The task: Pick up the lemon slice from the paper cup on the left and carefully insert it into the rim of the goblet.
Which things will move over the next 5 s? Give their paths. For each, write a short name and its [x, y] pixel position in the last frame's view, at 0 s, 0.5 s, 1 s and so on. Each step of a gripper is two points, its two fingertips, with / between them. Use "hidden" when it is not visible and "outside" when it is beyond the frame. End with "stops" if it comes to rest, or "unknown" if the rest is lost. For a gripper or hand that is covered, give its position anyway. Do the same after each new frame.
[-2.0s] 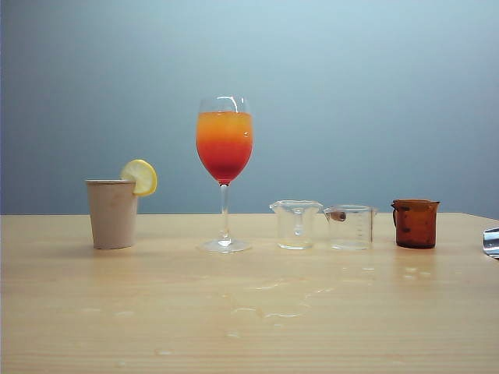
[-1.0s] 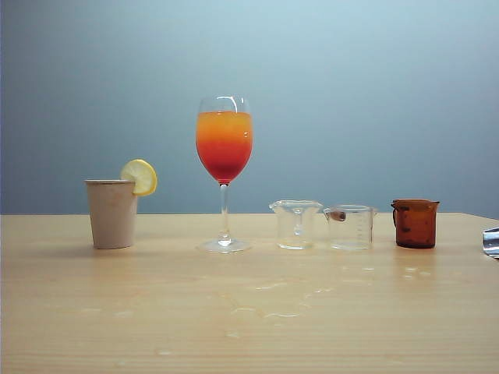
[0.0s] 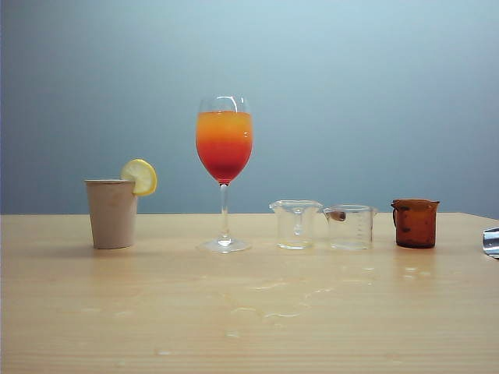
robot's left gripper: outside [74, 19]/[77, 18] [119, 60]/[134, 60] [117, 74]/[125, 76] [133, 134]/[137, 137] [131, 150]/[132, 155] [124, 113]/[126, 119] [140, 120]/[140, 120] [145, 147]/[143, 149] [138, 158]/[134, 163] [139, 169]/[135, 175]

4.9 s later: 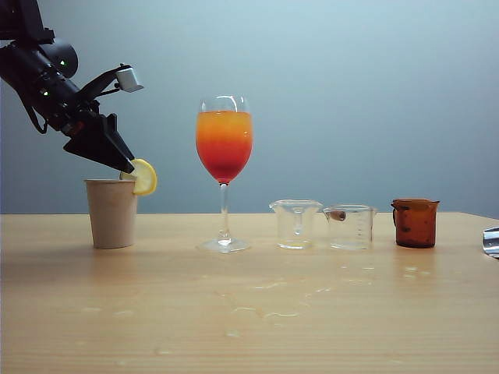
lemon slice: [139, 178] [139, 177] [140, 177] [140, 176] [140, 175] [141, 173] [141, 163] [152, 131] [169, 95] [191, 58] [207, 50]
robot's left gripper: [136, 166]/[132, 171] [141, 170]/[138, 173] [140, 170]/[139, 172] [140, 170]/[140, 171] [141, 169]/[140, 170] [141, 167]/[140, 168] [141, 161]/[140, 162] [146, 134]/[146, 135] [172, 82]/[172, 82] [188, 50]/[188, 50] [204, 42]/[204, 41]

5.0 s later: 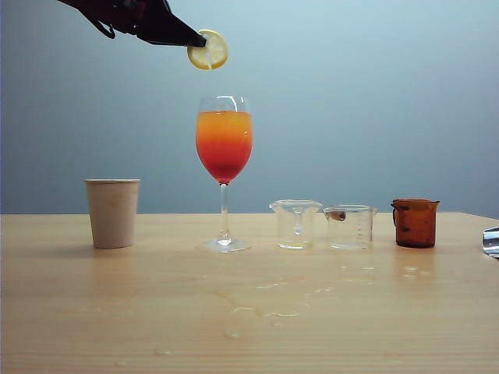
lemon slice: [207, 50] [204, 69] [203, 85] [202, 93] [203, 94] [202, 95] [202, 99] stops
robot's left gripper: [204, 42]/[204, 41] [202, 58]/[201, 58] [201, 78]/[201, 77] [200, 88]/[200, 88] [203, 86]/[202, 86] [201, 90]/[201, 90] [201, 94]/[200, 94] [203, 95]/[202, 94] [204, 94]/[203, 94] [205, 93]/[203, 93] [204, 87]/[203, 87]

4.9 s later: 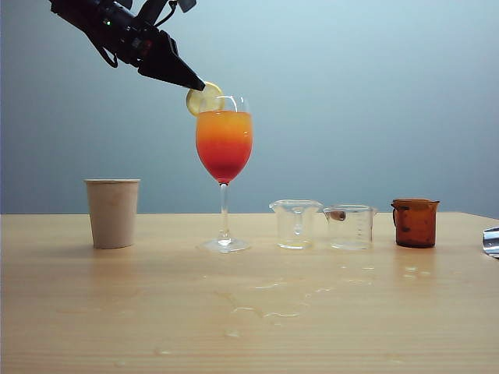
robot's left gripper: [205, 86]/[203, 86] [202, 74]/[200, 74] [194, 37]/[194, 36] outside outside outside outside outside outside outside outside
robot's right gripper: outside outside outside outside outside outside outside [368, 2]/[368, 2] [378, 4]/[378, 4] stops

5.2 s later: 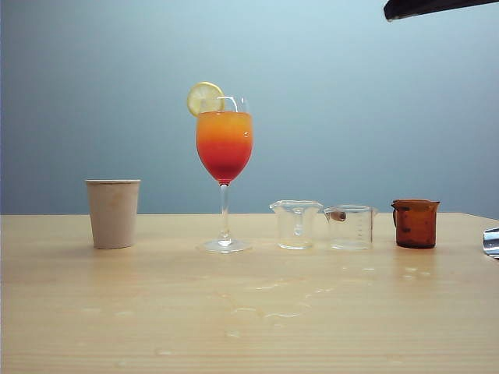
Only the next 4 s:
robot's right gripper: [378, 6]/[378, 6] [378, 6]/[378, 6] [378, 6]/[378, 6] [398, 5]/[398, 5] outside outside outside outside outside

